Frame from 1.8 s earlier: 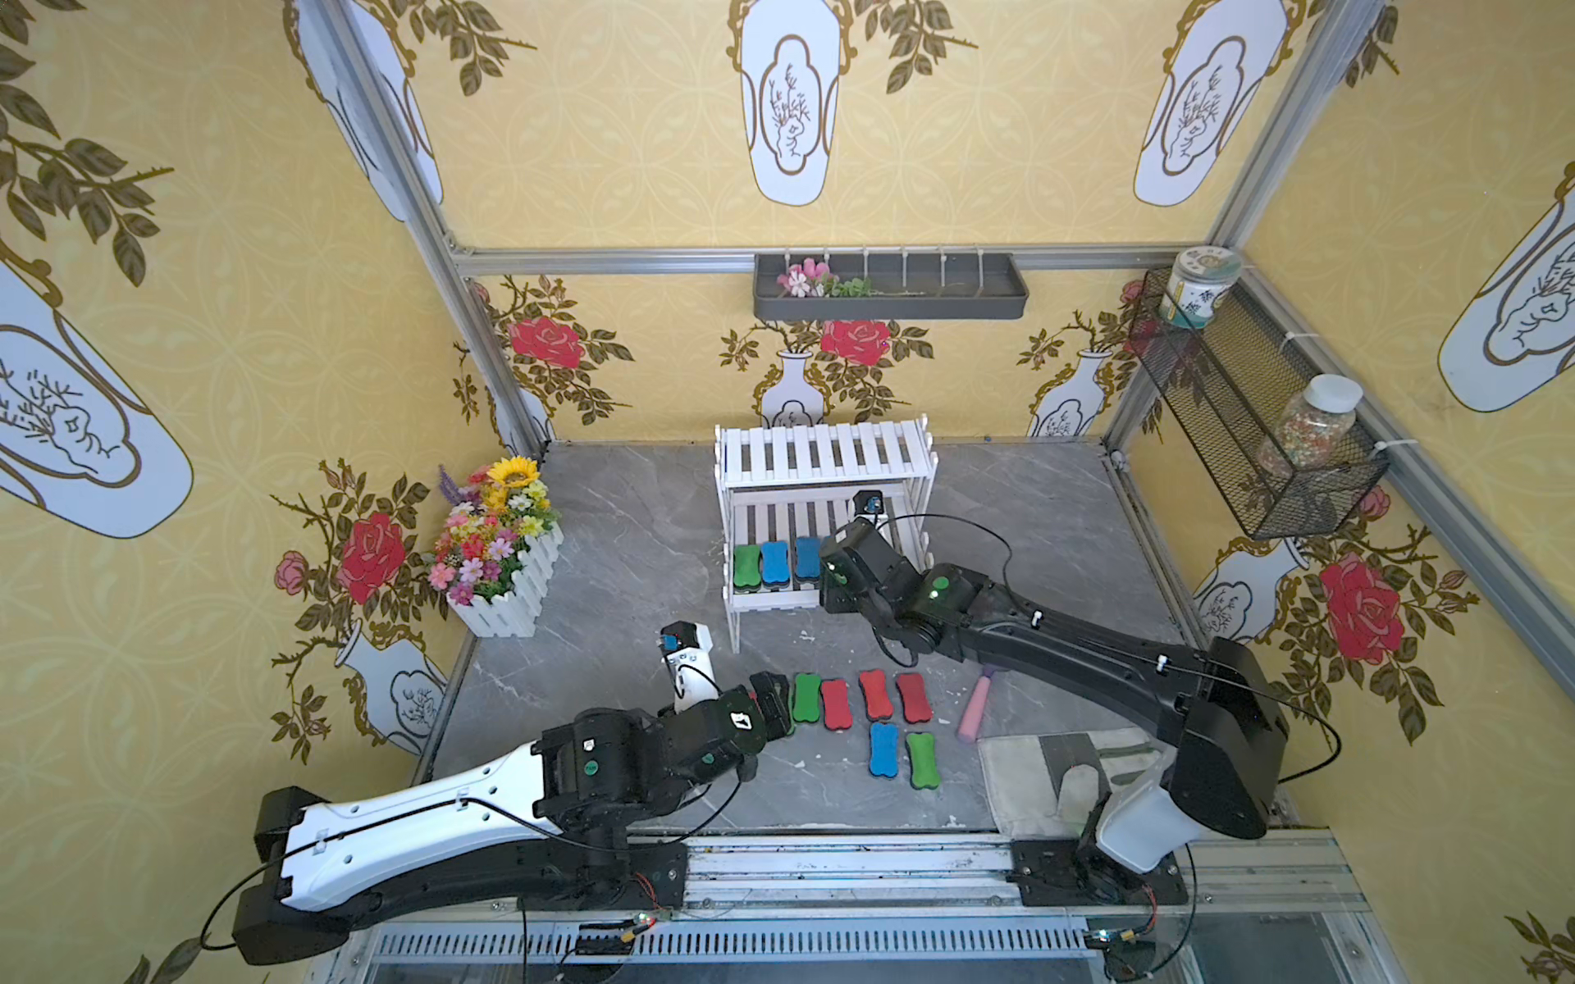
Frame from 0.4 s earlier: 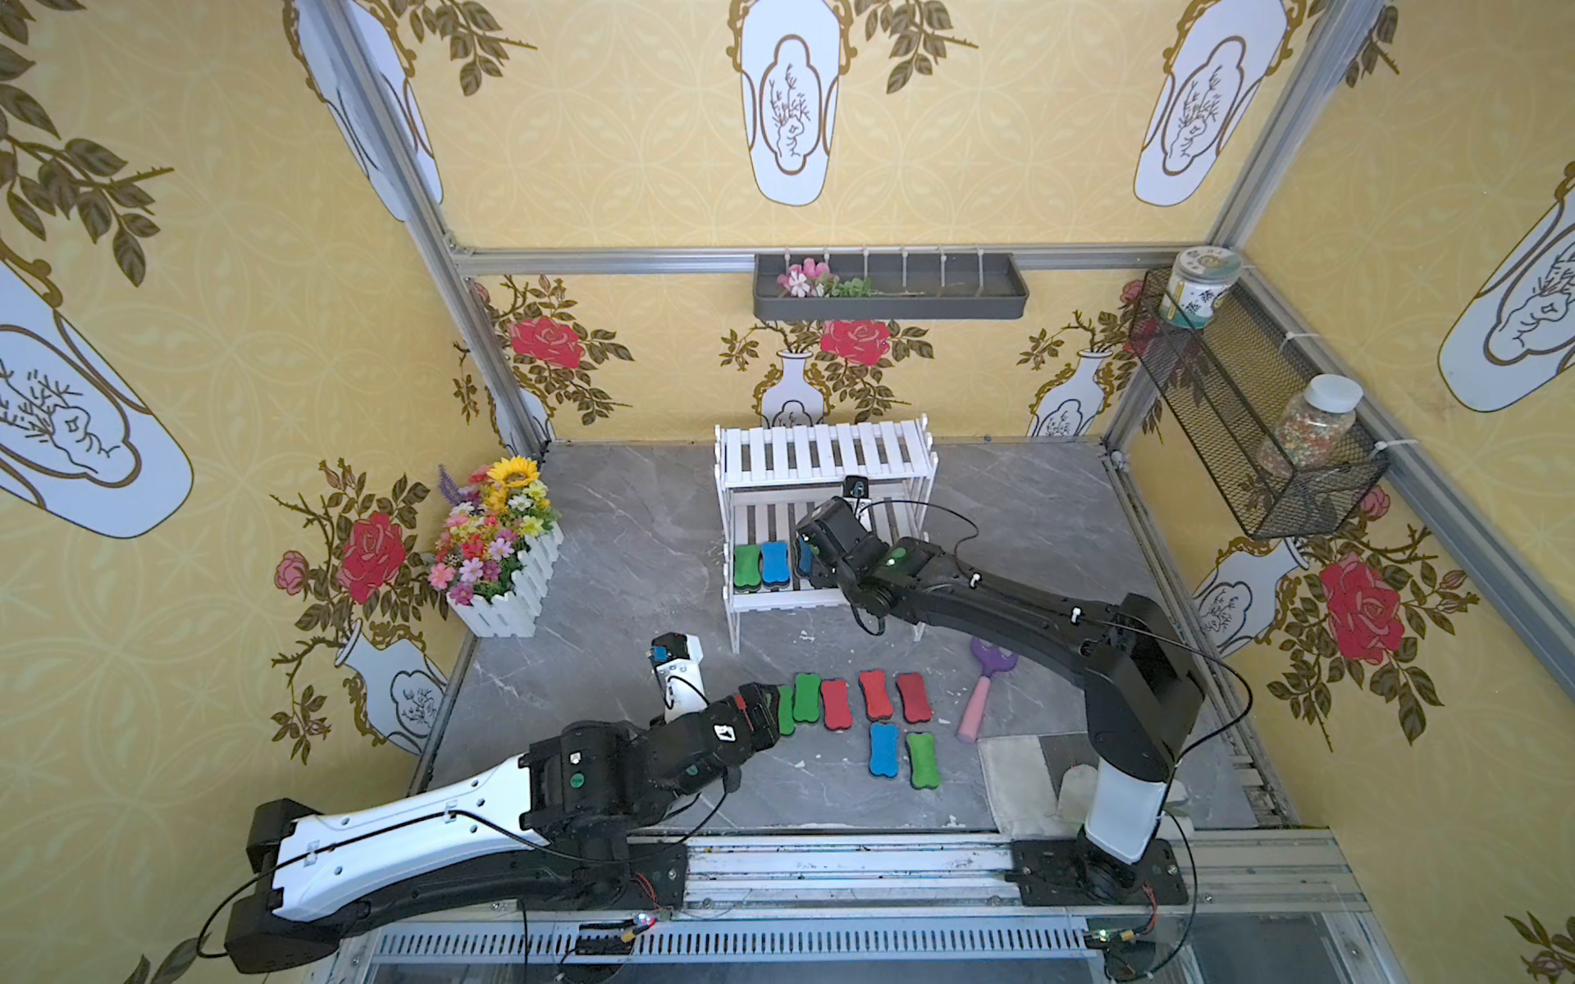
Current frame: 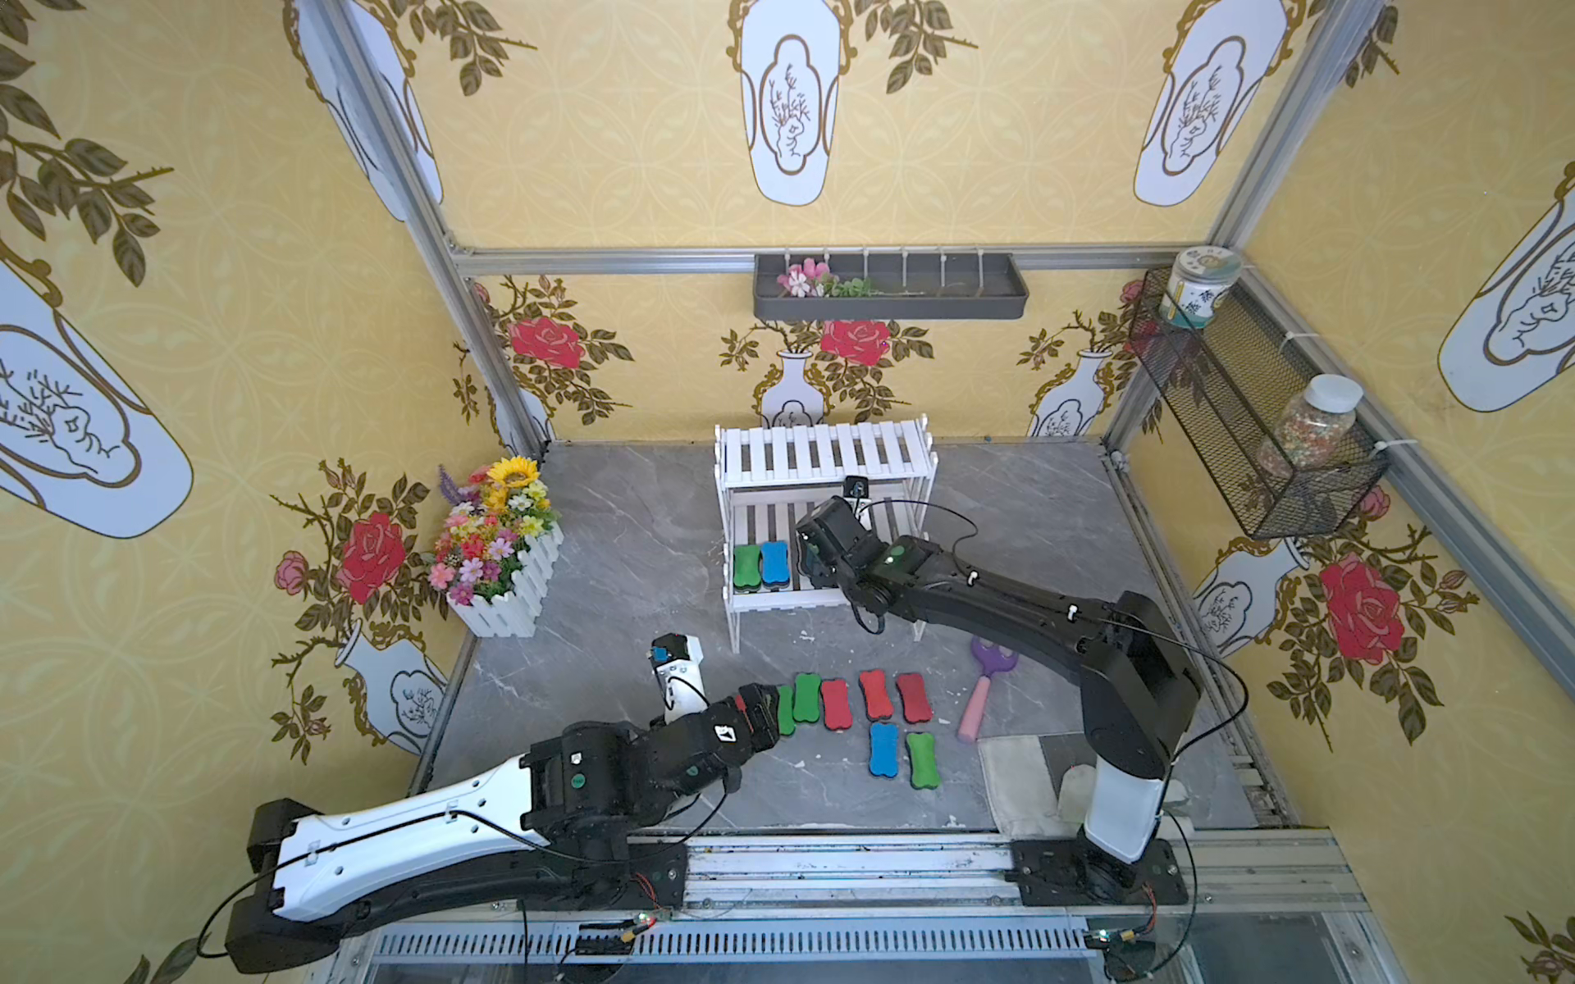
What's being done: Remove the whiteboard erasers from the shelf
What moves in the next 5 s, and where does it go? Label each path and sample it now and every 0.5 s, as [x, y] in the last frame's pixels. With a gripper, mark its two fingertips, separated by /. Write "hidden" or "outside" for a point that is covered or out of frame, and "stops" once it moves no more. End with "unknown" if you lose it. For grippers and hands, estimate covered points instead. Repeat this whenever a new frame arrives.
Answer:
robot's left gripper: [715, 714]/[776, 693] [715, 714]/[777, 694] [712, 708]/[774, 687] [702, 703]/[764, 680] [698, 705]/[759, 680] [694, 704]/[755, 678] [694, 704]/[755, 678] [699, 701]/[761, 678] [738, 647]/[797, 630] [800, 571]/[845, 568] [799, 550]/[838, 550]
robot's right gripper: [823, 549]/[852, 550] [826, 546]/[847, 547] [833, 588]/[855, 587] [851, 748]/[873, 745] [827, 761]/[848, 758] [833, 756]/[854, 754] [830, 750]/[858, 748] [823, 737]/[862, 733] [884, 703]/[925, 701] [916, 706]/[956, 705] [925, 710]/[965, 709]

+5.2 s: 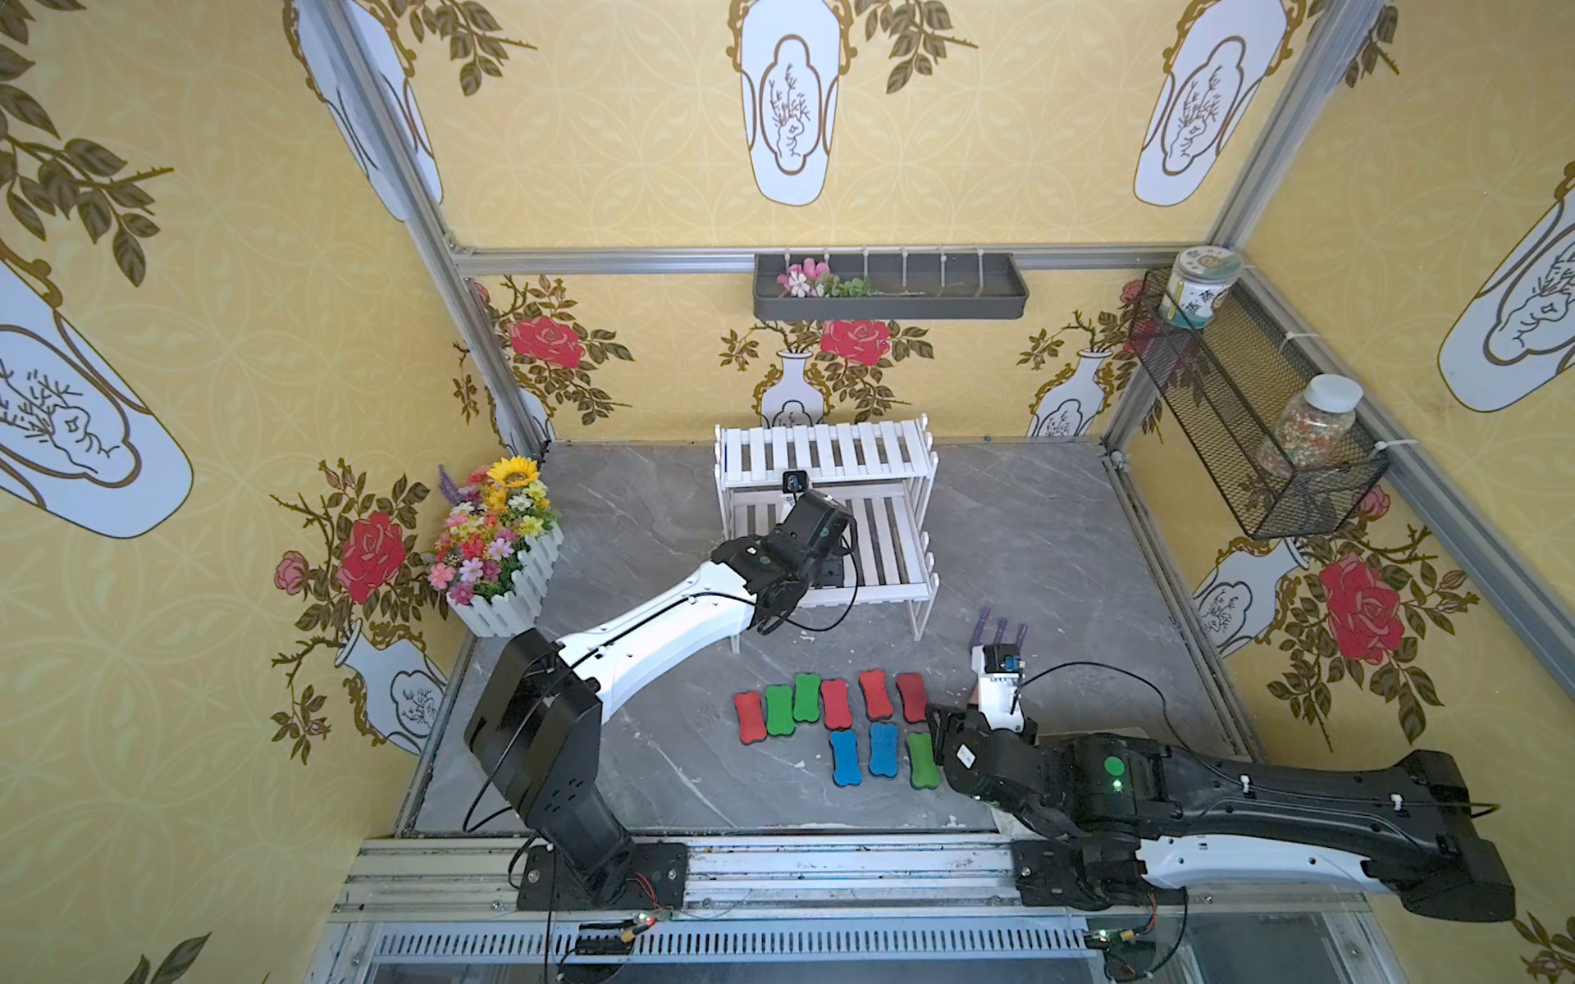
robot's left gripper: [795, 550]/[834, 549] [792, 549]/[829, 548] [793, 552]/[826, 551] [794, 554]/[821, 554] [809, 548]/[836, 547] [776, 713]/[804, 710] [787, 764]/[814, 761] [792, 762]/[817, 760] [795, 759]/[828, 758] [788, 738]/[842, 734] [717, 715]/[782, 692]
robot's right gripper: [926, 710]/[966, 709] [930, 710]/[969, 710] [935, 708]/[975, 708] [936, 707]/[976, 708] [942, 705]/[982, 707] [948, 696]/[988, 697] [972, 671]/[1012, 673] [982, 663]/[1024, 666] [984, 664]/[1026, 668] [973, 668]/[1020, 672] [883, 650]/[934, 649]

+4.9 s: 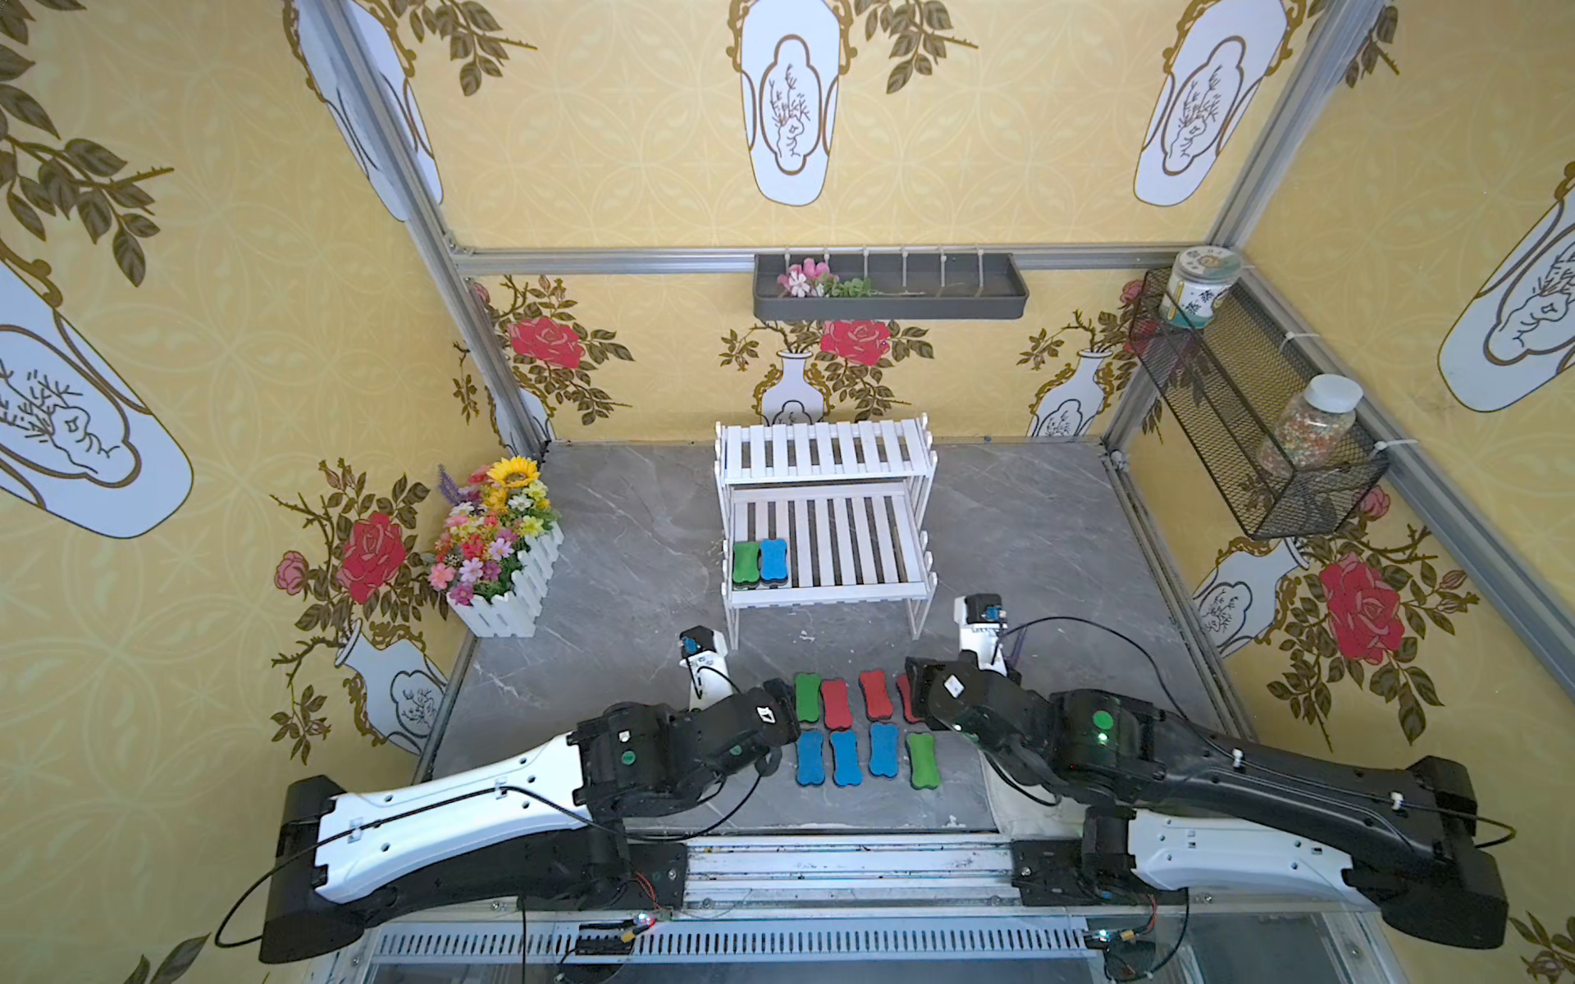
blue eraser: [775, 561] [775, 561] hidden hidden hidden hidden hidden [783, 556] [792, 632] hidden hidden
robot's left gripper: [729, 715]/[795, 695] [676, 685]/[736, 655] [647, 684]/[706, 655] [643, 687]/[703, 659] [645, 690]/[705, 663] [645, 691]/[705, 664] [646, 691]/[706, 664] [646, 691]/[707, 663] [641, 683]/[702, 654] [635, 670]/[696, 639] [630, 667]/[691, 634]
robot's right gripper: [909, 663]/[958, 662] [788, 595]/[835, 592] [757, 560]/[799, 557] [760, 559]/[801, 555] [757, 558]/[797, 554] [755, 556]/[790, 553] [762, 555]/[786, 553] [774, 558]/[797, 556] [786, 642]/[810, 638] [764, 749]/[786, 742] [750, 775]/[772, 770]

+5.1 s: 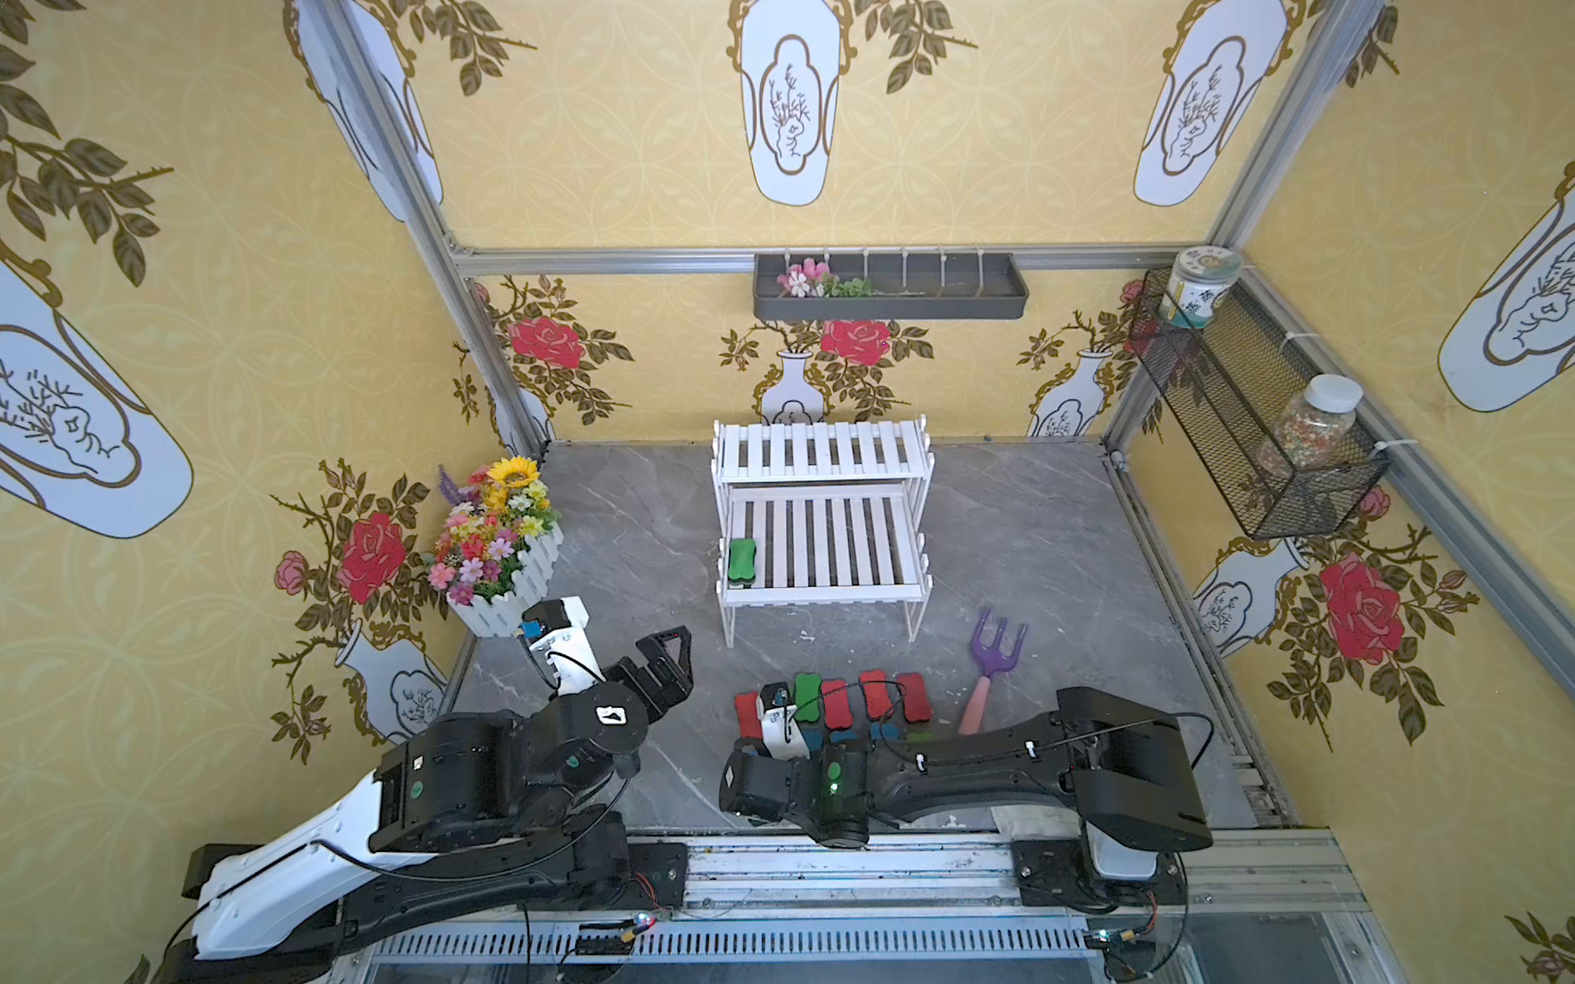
robot's left gripper: [629, 667]/[689, 634] [618, 672]/[679, 638] [619, 672]/[680, 639] [652, 676]/[718, 650] [732, 608]/[794, 595] [744, 569]/[794, 564] [738, 563]/[787, 557] [738, 565]/[786, 557] [751, 564]/[793, 557] [753, 553]/[799, 544] [740, 555]/[786, 546]
robot's right gripper: [752, 774]/[774, 769] [764, 762]/[785, 760] [757, 756]/[789, 753] [790, 731]/[831, 724] [884, 708]/[925, 707] [903, 707]/[943, 707] [910, 705]/[950, 706] [920, 702]/[959, 704] [935, 704]/[973, 707] stops

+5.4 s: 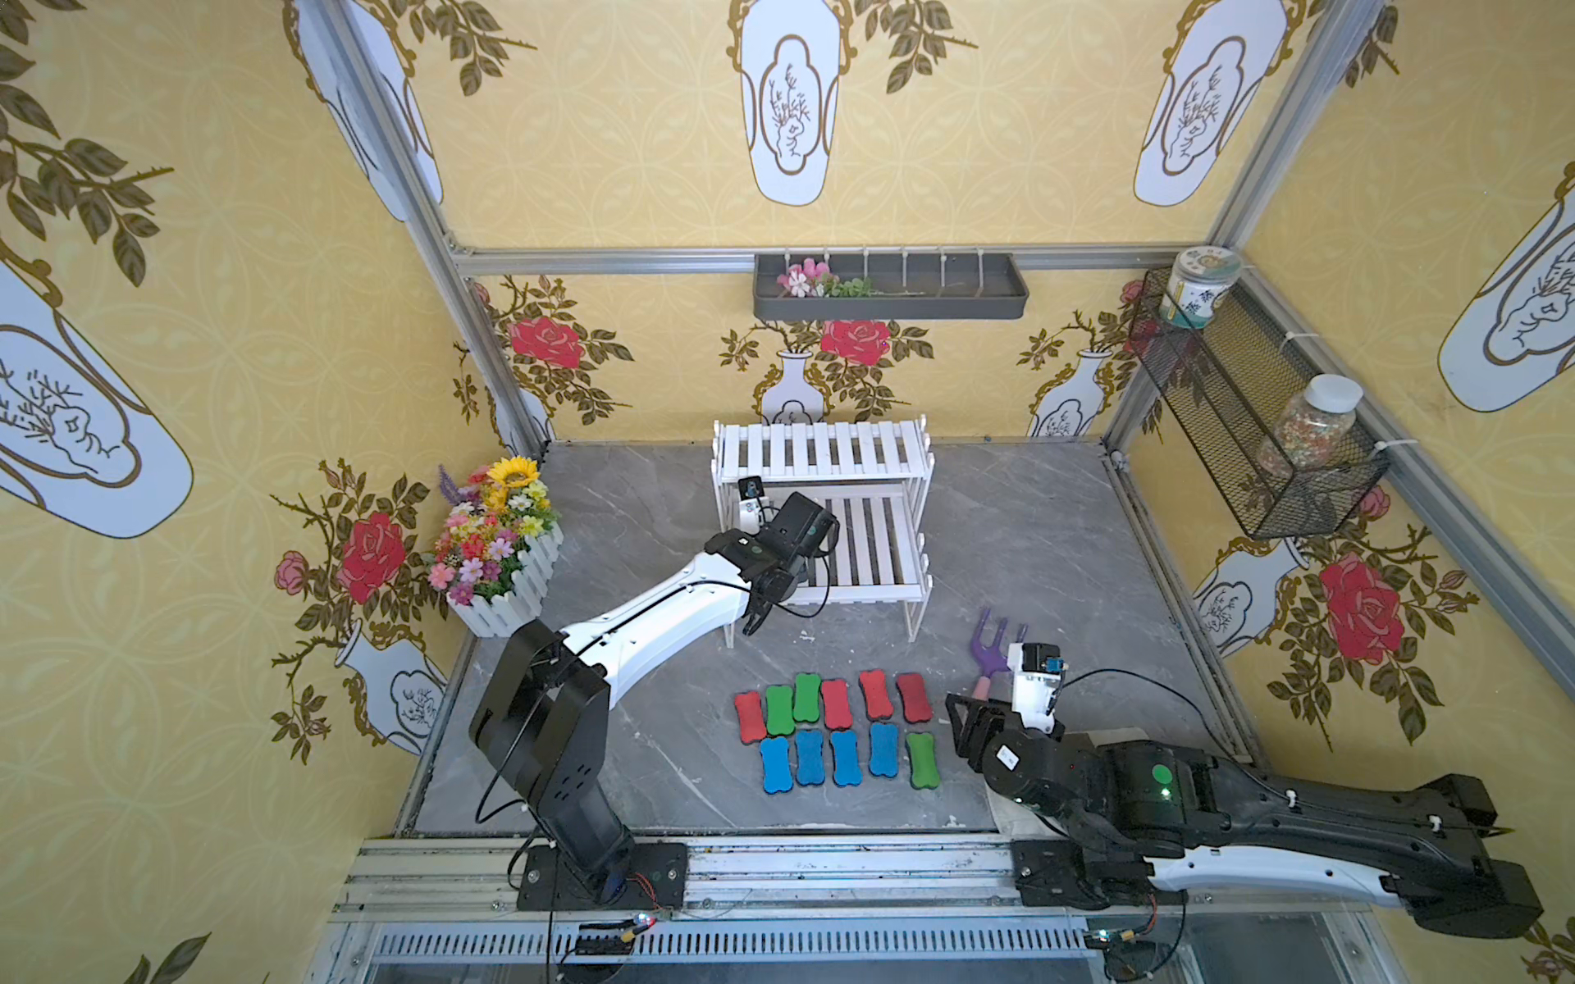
robot's left gripper: [740, 558]/[782, 550] [741, 561]/[781, 553] [741, 556]/[782, 548] [748, 560]/[777, 556] [771, 568]/[800, 564] [737, 741]/[767, 735] [724, 794]/[752, 782] [733, 789]/[762, 783] [724, 781]/[761, 776] [720, 747]/[782, 731] [712, 722]/[770, 708]

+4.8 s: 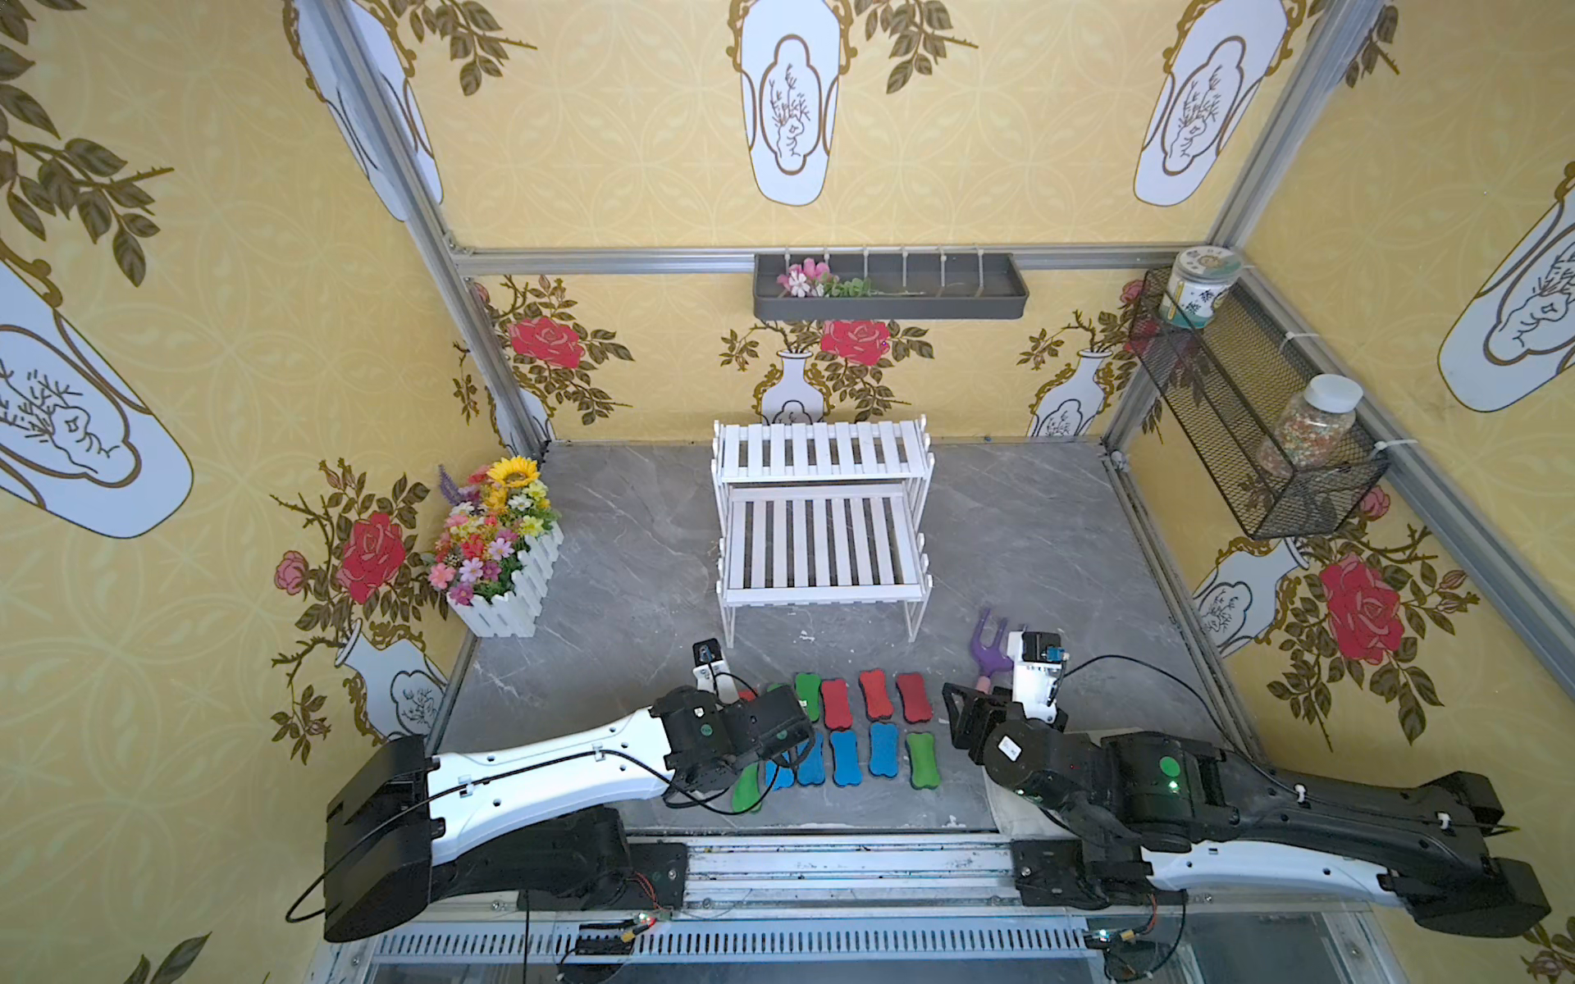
robot's left gripper: [706, 735]/[765, 719] [724, 721]/[779, 712] [731, 742]/[782, 738] [696, 687]/[764, 664] [596, 618]/[665, 593] [573, 603]/[636, 582] [577, 597]/[640, 579] [567, 610]/[630, 589] stops
robot's right gripper: [945, 689]/[992, 691] [956, 688]/[1002, 693] [960, 688]/[1005, 692] [941, 675]/[1008, 679] [970, 643]/[1042, 651] [999, 630]/[1076, 646] [1021, 613]/[1099, 631] [1029, 576]/[1105, 596] [1062, 592]/[1129, 611] [1044, 592]/[1106, 610] [1017, 612]/[1079, 618]

